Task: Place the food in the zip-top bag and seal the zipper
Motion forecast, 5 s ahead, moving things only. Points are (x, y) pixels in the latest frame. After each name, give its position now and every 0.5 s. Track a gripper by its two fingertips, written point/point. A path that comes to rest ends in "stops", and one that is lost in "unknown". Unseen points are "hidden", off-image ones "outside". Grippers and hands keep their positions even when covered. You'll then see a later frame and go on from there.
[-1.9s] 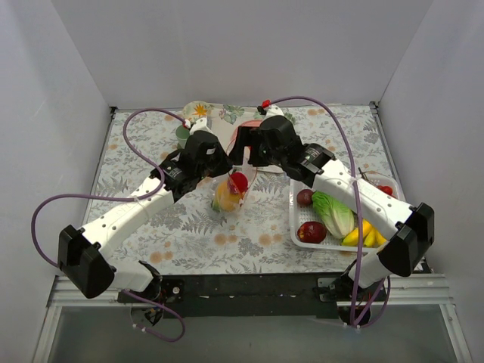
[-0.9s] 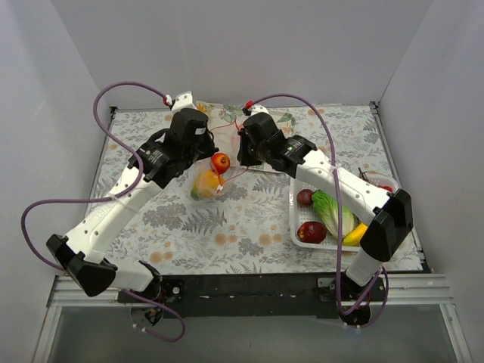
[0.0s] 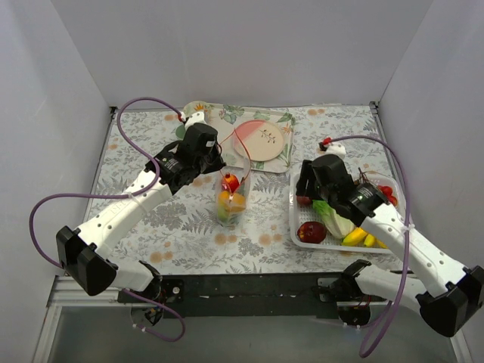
dark red apple: (312, 232) (312, 232) (312, 232) (312, 232) (312, 232) (311, 232) (311, 232) (307, 215) (283, 175) (248, 147) (251, 156)
round orange fruit: (237, 203) (235, 203) (237, 202) (238, 202) (237, 201) (237, 201) (237, 201) (238, 201) (244, 196) stops
robot's left gripper: (221, 159)/(222, 159) (226, 162)/(227, 161) (230, 164)/(231, 164) (230, 165)/(231, 165) (229, 165)/(230, 165) (228, 165)/(229, 164) (228, 165)/(229, 164) (230, 164)/(231, 164) (237, 167)/(239, 167) (238, 165)/(240, 165) (237, 163)/(238, 163)
robot's right gripper: (297, 184)/(315, 186) (346, 203)/(369, 215) (377, 213)/(397, 231) (374, 206)/(394, 223) (308, 203)/(331, 211) (303, 218)/(327, 229) (302, 224)/(325, 235) (298, 204)/(321, 214) (271, 160)/(294, 166) (237, 140)/(259, 144) (241, 153)/(265, 156)

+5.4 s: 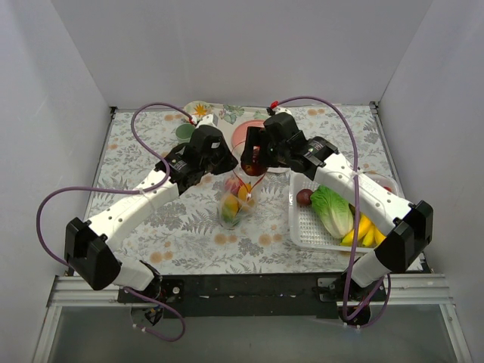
clear zip-top bag with red zipper: (240, 188) (239, 185) (234, 175) (228, 167) (228, 172) (228, 177) stops
dark red apple: (254, 163) (243, 181) (227, 193) (217, 187) (218, 192) (219, 197) stops
small dark purple round fruit: (305, 197) (305, 197) (305, 197) (305, 197) (305, 197) (305, 197) (305, 198) (305, 193) (305, 188) stops
yellow bananas: (361, 225) (361, 225) (361, 225) (361, 225) (361, 225) (361, 225) (360, 226) (358, 226) (356, 226) (352, 226) (351, 225)
red-orange pomegranate: (234, 185) (234, 182) (229, 173) (221, 166) (222, 171) (224, 175) stops
round orange fruit: (247, 195) (245, 191) (239, 182) (230, 176) (231, 181) (232, 187) stops
green-orange mango: (230, 209) (228, 206) (221, 197) (213, 188) (213, 193) (213, 198) stops
robot's left gripper: (236, 161)/(237, 161) (234, 157)/(235, 157) (224, 156)/(226, 155) (215, 150)/(216, 150) (218, 156)/(219, 155) (219, 156)/(220, 156) (220, 156)/(221, 156) stops
robot's right gripper: (243, 158)/(268, 159) (240, 152)/(265, 153) (246, 145)/(271, 146) (285, 178)/(305, 181) (301, 184)/(315, 189) (301, 190)/(317, 196) (298, 192)/(316, 198) (299, 190)/(315, 195) (299, 181)/(316, 185) (296, 181)/(314, 185) (295, 180)/(313, 185)

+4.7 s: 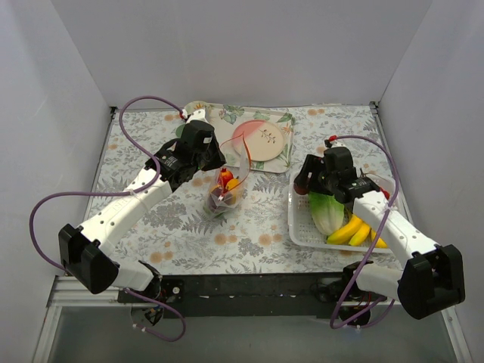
small dark purple round fruit: (302, 187) (302, 188) (302, 188) (304, 187) (305, 187) (304, 186) (305, 183) (291, 163) (249, 150) (238, 171) (231, 179)
robot's left gripper: (223, 157)/(224, 157) (223, 158)/(225, 157) (224, 158)/(225, 158) (224, 158)/(225, 158) (224, 158)/(225, 158) (224, 158)/(225, 158) (225, 158)/(226, 158) (227, 159)/(228, 159) (228, 158)/(230, 158) (225, 157)/(226, 157) (208, 148)/(209, 148)
robot's right gripper: (295, 180)/(313, 185) (297, 177)/(316, 182) (292, 179)/(310, 184) (291, 189)/(310, 201) (295, 181)/(309, 197) (301, 183)/(309, 193) (302, 181)/(310, 190) (288, 163)/(298, 169) (241, 152)/(253, 154) (232, 160)/(250, 162) (218, 161)/(238, 160)

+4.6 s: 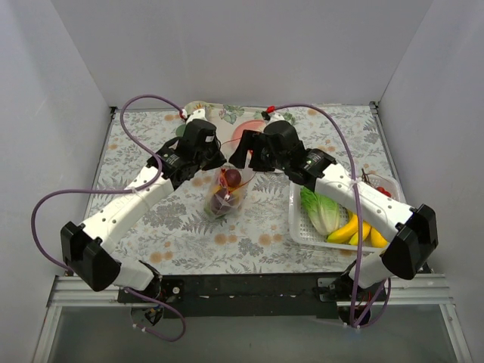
bunch of red lychees: (372, 197) (371, 196) (369, 196) (368, 195) (367, 197) (366, 199) (367, 199) (367, 199) (368, 199) (368, 195) (353, 177)
robot's left gripper: (222, 157)/(223, 156) (209, 151)/(211, 150) (224, 161)/(225, 161) (229, 164)/(230, 164) stops
robot's right gripper: (230, 160)/(249, 161) (221, 160)/(242, 158) (306, 194)/(331, 203) (336, 225)/(361, 241) (352, 177)/(373, 193) (357, 164)/(375, 172) (361, 169)/(378, 175) (363, 173)/(378, 178) (372, 178)/(372, 178) (377, 178)/(377, 178) (384, 151)/(384, 151)

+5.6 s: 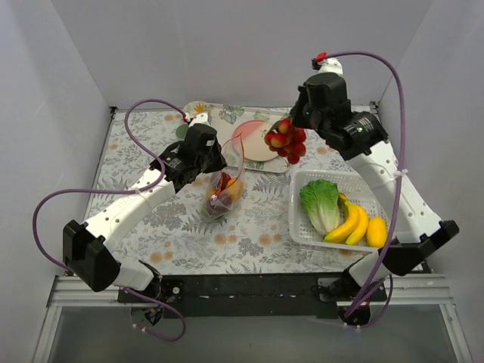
bunch of red lychees: (287, 139) (240, 127) (236, 140) (241, 154) (242, 158) (242, 165) (241, 172) (240, 180) (239, 185) stops
robot's right gripper: (294, 111)/(294, 111) (250, 94)/(250, 94) (245, 116)/(245, 116) (256, 126)/(256, 126) (242, 130)/(242, 130) (244, 138)/(244, 138) (231, 146)/(231, 146) (234, 163)/(244, 161) (239, 151)/(261, 147) (258, 184)/(279, 182) (258, 176)/(258, 176)

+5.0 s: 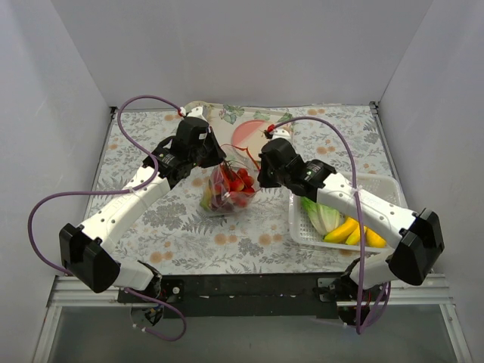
clear zip-top bag with red zipper: (231, 185) (233, 180) (232, 183) (235, 184) (233, 190) (229, 194) stops
dark red apple: (222, 203) (231, 202) (230, 206) (231, 206) (224, 210) (219, 214) stops
bunch of red lychees: (237, 185) (229, 177) (231, 180) (238, 181) (238, 187) (236, 191) stops
yellow lemon: (377, 232) (377, 232) hidden (377, 232) (377, 232) (377, 232) (376, 232) (370, 233) (370, 226) (362, 206) (337, 190)
green-orange mango: (208, 198) hidden (216, 204) (217, 203) (210, 203) (204, 204) stops
robot's left gripper: (224, 155)/(225, 154) (223, 159)/(224, 158) (223, 164)/(224, 164) (228, 163)/(229, 163) (225, 162)/(226, 162) (226, 165)/(227, 165) stops
robot's right gripper: (259, 177)/(259, 177) (234, 164)/(234, 164) (231, 164)/(247, 161) (278, 159)/(301, 162) (353, 199)/(373, 213) (377, 207)/(396, 222) (372, 219)/(390, 235) (367, 225)/(382, 240) (374, 211)/(387, 224) (369, 195)/(383, 208) (297, 165)/(313, 172)

